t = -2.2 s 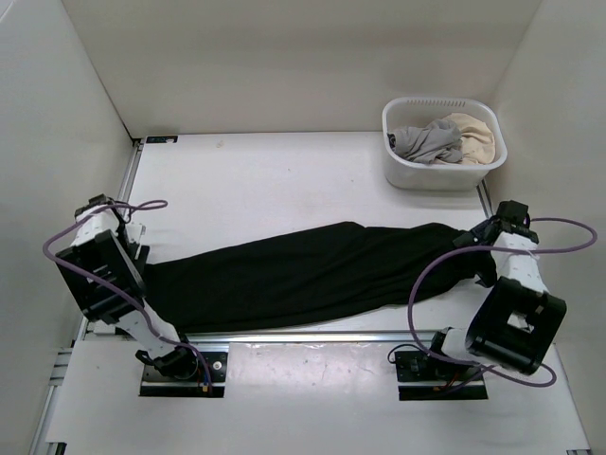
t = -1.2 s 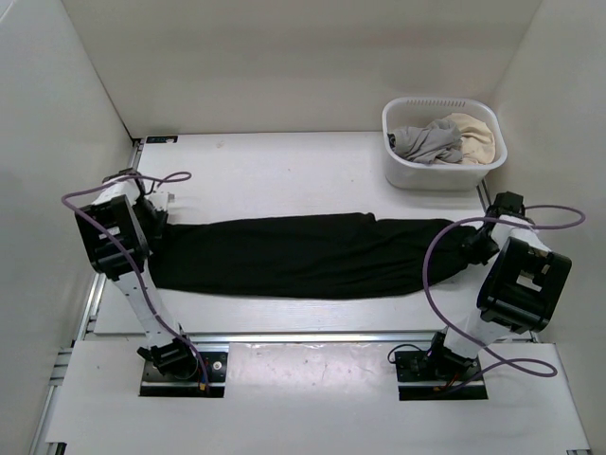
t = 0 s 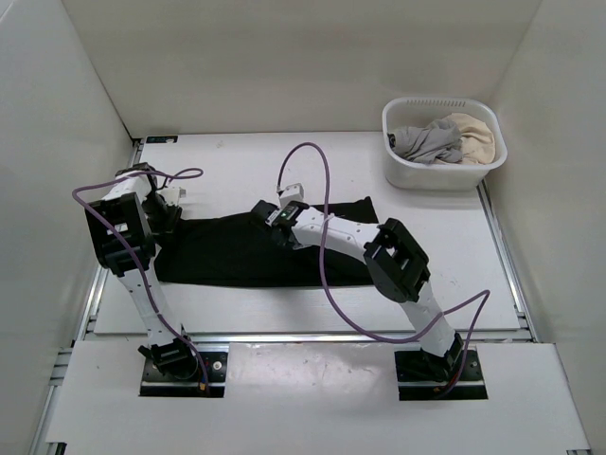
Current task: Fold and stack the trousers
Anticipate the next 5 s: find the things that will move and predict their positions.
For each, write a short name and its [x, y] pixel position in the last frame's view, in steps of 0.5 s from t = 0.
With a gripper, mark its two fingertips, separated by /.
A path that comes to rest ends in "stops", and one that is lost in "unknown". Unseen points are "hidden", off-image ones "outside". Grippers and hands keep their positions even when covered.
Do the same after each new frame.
robot's left gripper: [166, 248]/[175, 248] [166, 248]/[177, 249] [144, 234]/[162, 236] [157, 167]/[181, 176] [270, 242]/[285, 253] [274, 248]/[275, 248] [263, 251]/[275, 262] [265, 241]/[277, 249] [268, 259]/[268, 259] [262, 254]/[272, 262] [217, 232]/[232, 239]
robot's right gripper: [309, 239]/[312, 238] [286, 231]/[307, 225] [246, 214]/[271, 199] [360, 242]/[385, 247] [367, 254]/[390, 264] [366, 256]/[389, 267] [363, 241]/[386, 251] [349, 201]/[373, 207] [359, 209]/[359, 209] [346, 200]/[367, 208] [354, 231]/[377, 239]

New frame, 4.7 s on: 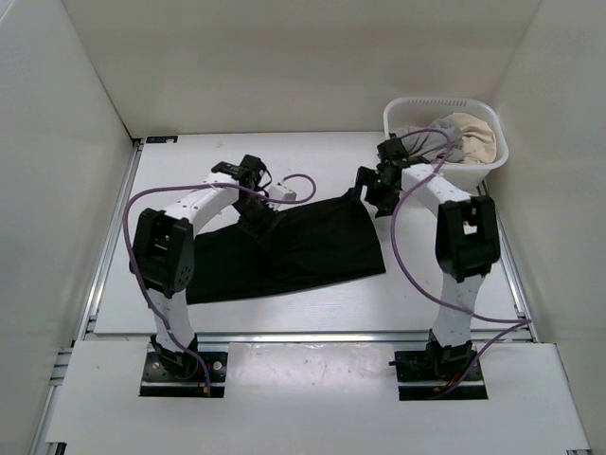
black trousers: [276, 253] [276, 253] [276, 253] [278, 254] [324, 249] [355, 241] [343, 244] [329, 245] [319, 243] stops
robot's left gripper: [257, 242]/[269, 251] [180, 248]/[198, 250] [170, 253]/[189, 253] [162, 257]/[182, 258] [173, 252]/[192, 253] [246, 236]/[262, 242] [269, 233]/[276, 236] [278, 234]/[278, 234] [263, 211]/[271, 213] [203, 186]/[223, 192] [255, 259]/[271, 271]
robot's right gripper: [351, 207]/[375, 215] [354, 238]/[366, 242] [361, 232]/[384, 238] [362, 233]/[363, 233] [415, 234]/[415, 234] [415, 184]/[415, 184] [328, 222]/[328, 222] [308, 205]/[308, 205] [273, 229]/[287, 226] [277, 220]/[304, 215] [357, 264]/[364, 266]

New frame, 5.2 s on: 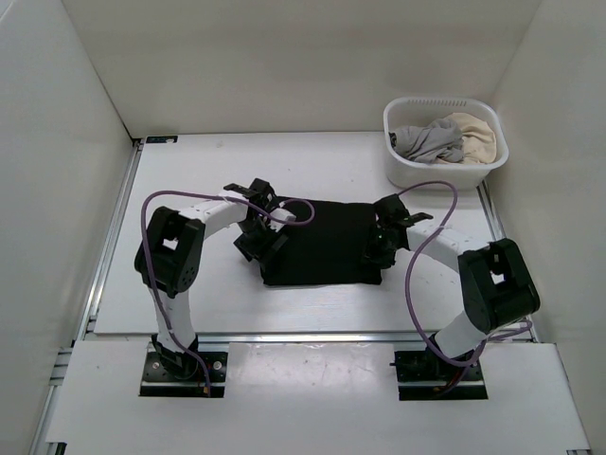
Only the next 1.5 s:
robot's left gripper: [251, 261]/[268, 272] [247, 248]/[265, 260] [146, 233]/[175, 231] [132, 253]/[162, 246]
robot's right gripper: [360, 264]/[369, 267] [363, 207]/[394, 213] [457, 207]/[487, 227] [457, 205]/[486, 225]

